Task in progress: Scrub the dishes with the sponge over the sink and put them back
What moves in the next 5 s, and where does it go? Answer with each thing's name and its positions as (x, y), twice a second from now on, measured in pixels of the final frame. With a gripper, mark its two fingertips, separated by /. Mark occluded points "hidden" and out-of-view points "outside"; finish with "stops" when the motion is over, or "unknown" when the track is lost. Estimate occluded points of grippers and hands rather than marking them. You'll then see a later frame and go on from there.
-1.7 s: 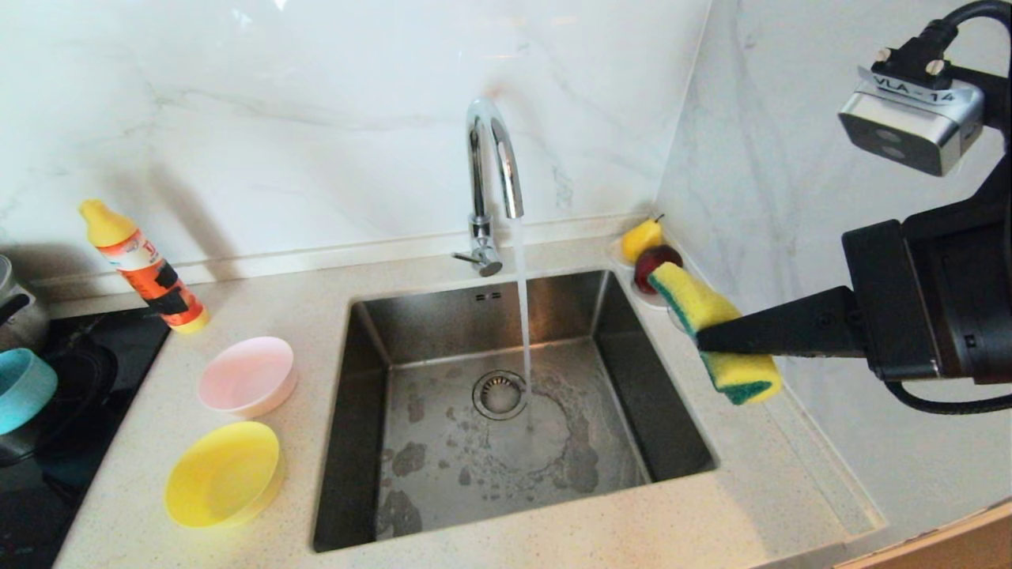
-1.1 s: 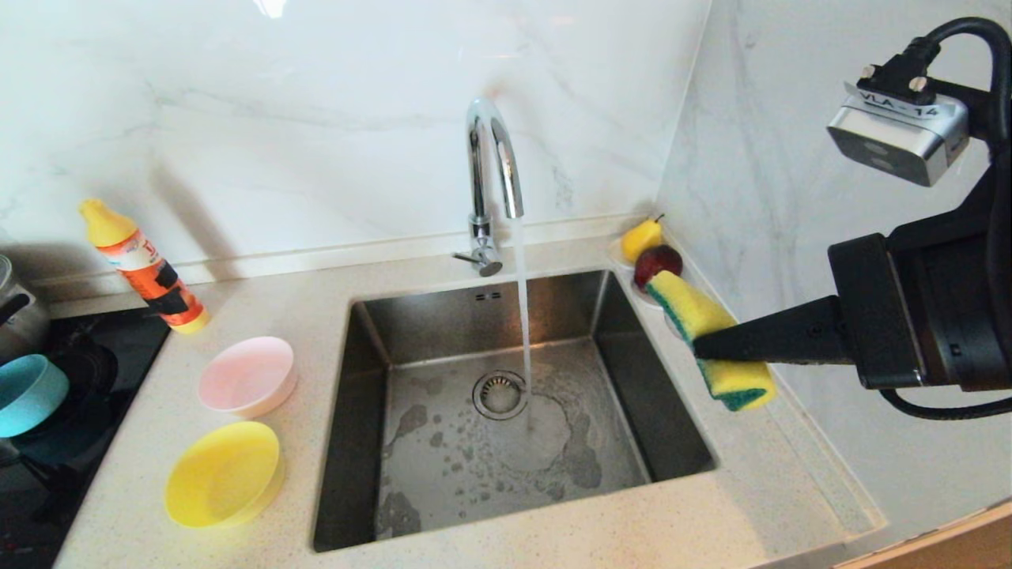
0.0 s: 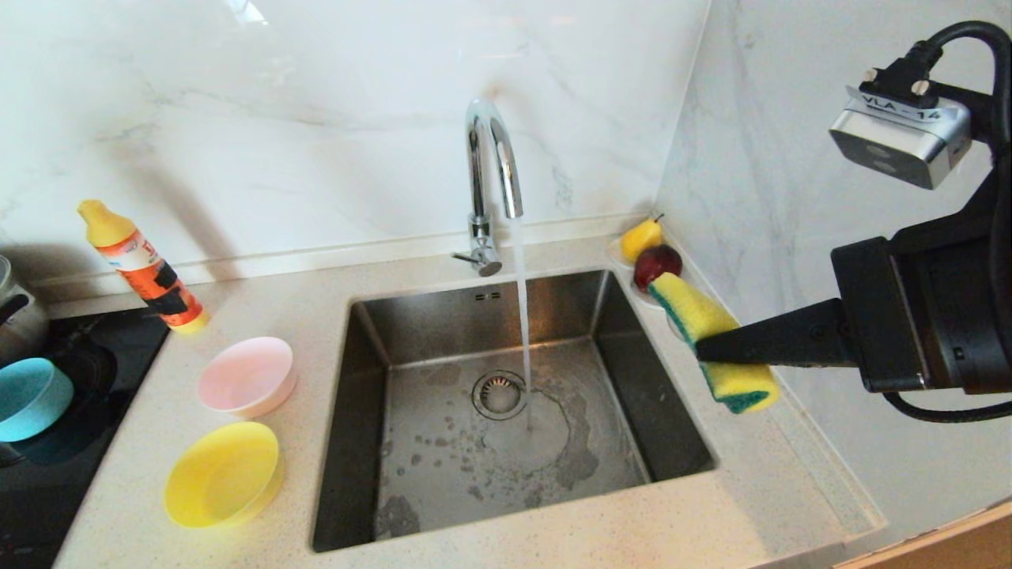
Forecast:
pink bowl: (248, 378) (248, 378) (248, 378) (248, 378) (248, 378) (248, 378) (248, 378) (248, 377) (239, 367) (230, 356) (273, 330)
yellow and green sponge: (715, 343) (712, 352) (712, 349) (713, 353) (715, 354) (724, 357) (726, 354) (728, 351) (731, 352) stops
robot's left gripper: outside outside (91, 412)/(112, 404) (128, 419)/(192, 391) (155, 411)/(227, 376) (171, 399)/(245, 361) (181, 399)/(253, 361) (185, 405)/(255, 368) (213, 392)/(230, 383) (198, 382)/(199, 381) (163, 339)/(164, 338)
robot's right gripper: (696, 364)/(698, 364) (694, 371)/(696, 371) (694, 369)/(696, 369) (696, 373)/(698, 373) (698, 375)/(700, 375) (707, 376)/(709, 376) stops

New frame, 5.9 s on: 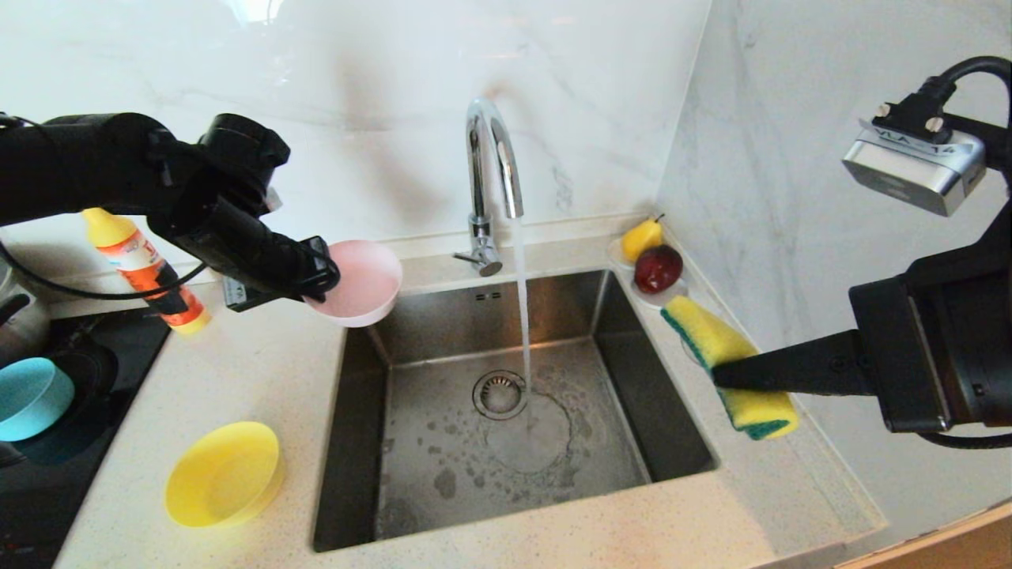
pink bowl: (353, 283) (419, 320) (479, 353) (501, 352) (509, 351) (510, 360) (475, 334) (406, 251) (345, 148) (309, 75) (278, 50)
yellow and green sponge: (731, 368) (735, 372) (739, 374) (744, 372) (749, 371) (749, 375) (751, 379) (752, 387) (750, 400) (745, 410) (745, 412)
robot's left gripper: (314, 300)/(315, 300) (396, 335)/(397, 335) (442, 364)/(443, 364) (467, 360)/(468, 360) (475, 364)/(476, 363) (476, 375)/(477, 375) (449, 350)/(450, 350) (357, 278)/(358, 277) (299, 168)/(300, 167) (270, 76)/(272, 76) (230, 32)/(231, 32)
robot's right gripper: (714, 388)/(716, 388) (717, 396)/(719, 396) (721, 397)/(723, 396) (727, 394)/(729, 393) (731, 393)/(733, 393) (731, 397)/(733, 397) (734, 398)/(736, 398) (735, 408)/(736, 408) (734, 420)/(736, 420) (728, 433)/(729, 433) (731, 434)/(733, 434)

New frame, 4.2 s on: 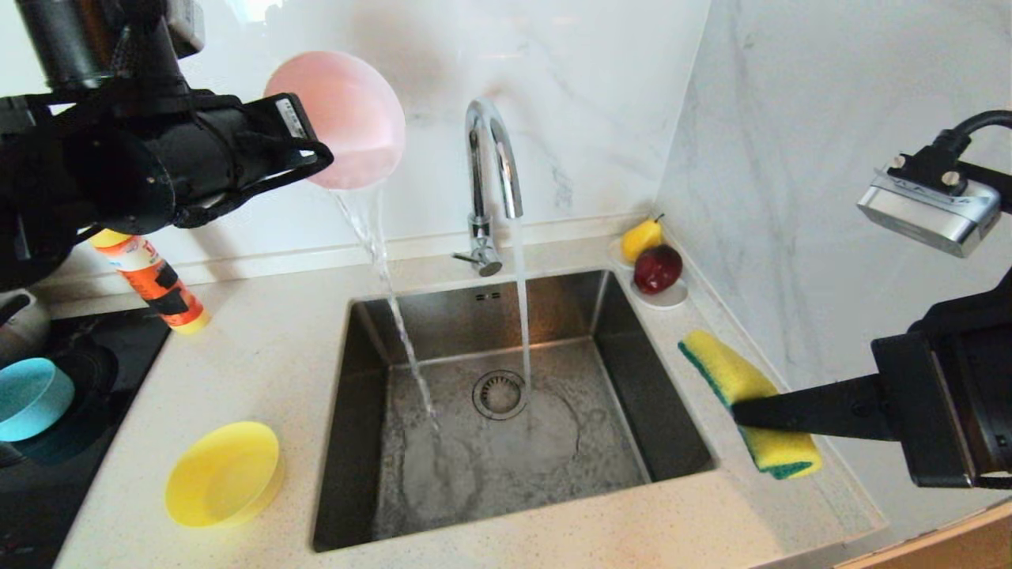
pink bowl: (334, 122) (294, 49) (267, 51) (292, 206) (342, 288) (403, 327) (428, 347) (426, 343) (422, 349) (423, 341) (425, 328)
yellow and green sponge: (749, 405) (743, 412) (746, 411) (731, 366) (641, 362) (543, 372) (490, 379) (483, 365) (476, 354) (449, 380) (437, 394)
robot's left gripper: (290, 137)/(291, 136) (251, 53)/(253, 53) (233, 50)/(234, 50) (264, 203)/(265, 202) (305, 304)/(306, 304) (351, 310)/(353, 311) (381, 327)/(382, 327) (378, 318)/(379, 318) (374, 329)/(375, 329) (374, 319)/(376, 320) (374, 306)/(376, 306)
robot's right gripper: (733, 427)/(735, 426) (728, 434)/(730, 434) (732, 433)/(733, 432) (717, 388)/(718, 387) (627, 391)/(629, 390) (515, 401)/(517, 400) (458, 407)/(461, 407) (461, 389)/(463, 389) (455, 371)/(457, 371) (420, 409)/(423, 409) (401, 435)/(404, 434)

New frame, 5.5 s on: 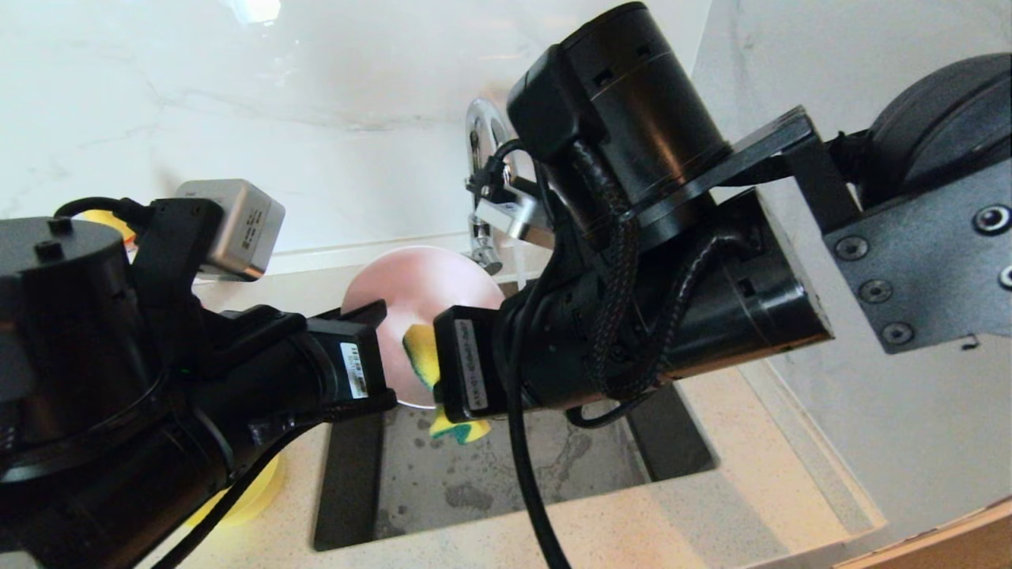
pink bowl: (425, 327) (427, 330) (428, 345) (431, 349) (430, 344) (428, 341) (428, 340) (426, 341) (424, 365) (426, 408) (443, 451)
yellow and green sponge: (448, 384) (474, 337) (470, 324) (458, 338) (473, 362) (469, 386) (447, 407) (475, 378) (518, 339) (618, 308) (675, 325)
robot's left gripper: (375, 308)/(376, 308) (375, 310)/(376, 310) (377, 323)/(378, 323) (382, 328)/(383, 328) (381, 323)/(382, 323) (379, 318)/(380, 318) (380, 319)/(381, 319) (377, 321)/(379, 322) (376, 344)/(377, 344) (379, 384)/(380, 384) (397, 474)/(398, 474)
robot's right gripper: (425, 411)/(427, 411) (450, 357)/(453, 357) (442, 339)/(445, 339) (424, 365)/(427, 365) (468, 374)/(470, 374) (445, 428)/(448, 428) (418, 447)/(421, 447) (457, 403)/(459, 403) (506, 358)/(508, 358) (597, 333)/(599, 333) (661, 359)/(663, 359)

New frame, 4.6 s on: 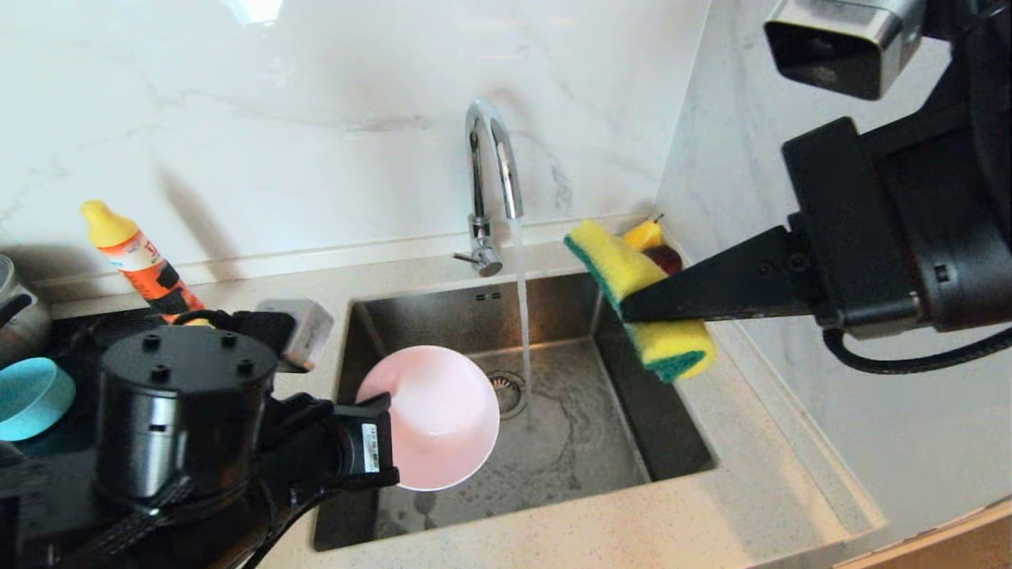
pink bowl: (427, 417) (452, 448) (482, 408) (496, 377) (504, 361) (510, 351) (516, 355) (515, 366) (513, 369) (496, 360) (452, 330)
yellow and green sponge: (640, 302) (678, 332) (682, 358) (680, 368) (678, 369) (677, 376) (674, 386) (672, 385) (670, 382) (678, 385) (684, 381)
robot's left gripper: (380, 400)/(381, 400) (406, 472)/(407, 472) (445, 422)/(446, 421) (463, 392)/(464, 391) (471, 381)/(472, 381) (476, 368)/(477, 368) (483, 374)/(484, 374) (482, 383)/(483, 383) (480, 387)/(481, 387) (477, 382)/(477, 382) (411, 348)/(412, 348)
robot's right gripper: (618, 326)/(620, 326) (664, 360)/(665, 360) (664, 385)/(666, 385) (671, 391)/(673, 390) (657, 391)/(659, 390) (659, 403)/(661, 403) (659, 411)/(661, 411) (659, 413)/(661, 412) (654, 407)/(656, 407) (660, 411)/(662, 411) (667, 410)/(669, 410)

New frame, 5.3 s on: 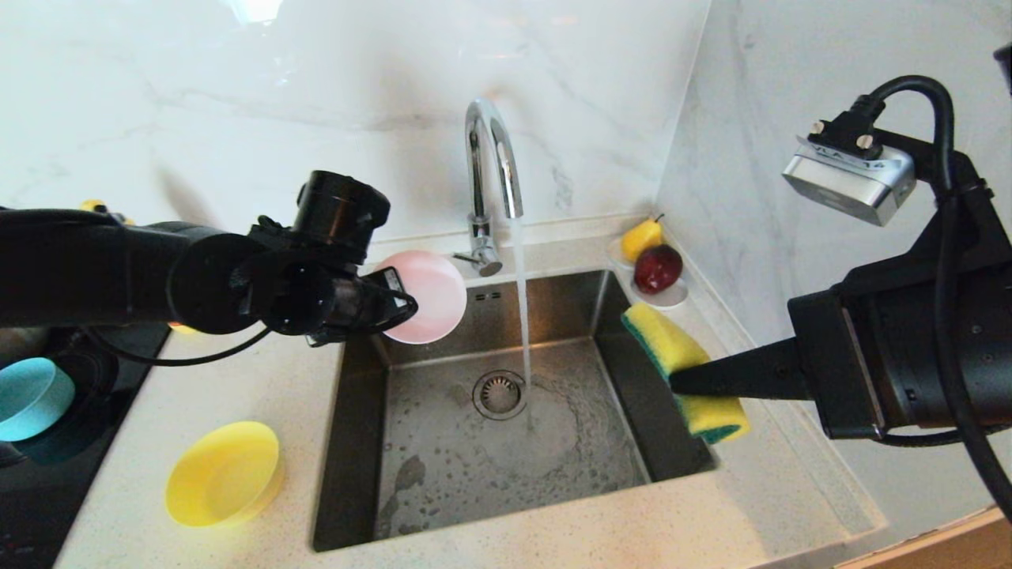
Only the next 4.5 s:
pink bowl: (416, 297) (371, 202) (343, 106) (312, 73) (318, 122) (232, 201) (146, 280) (69, 357) (102, 402) (130, 420)
yellow and green sponge: (686, 375) (689, 376) (691, 365) (692, 383) (702, 392) (714, 398) (727, 404) (738, 409) stops
robot's left gripper: (375, 311)/(376, 310) (328, 215)/(329, 214) (301, 119)/(303, 119) (269, 73)/(271, 72) (279, 129)/(281, 129) (198, 246)/(200, 246) (52, 326)/(54, 325) (27, 402)/(29, 401) (70, 446)/(71, 445) (100, 462)/(101, 461)
robot's right gripper: (671, 396)/(672, 395) (673, 397)/(675, 397) (675, 386)/(677, 386) (677, 405)/(678, 405) (687, 412)/(689, 412) (715, 426)/(716, 426) (728, 428)/(729, 428) (724, 431)/(726, 431) stops

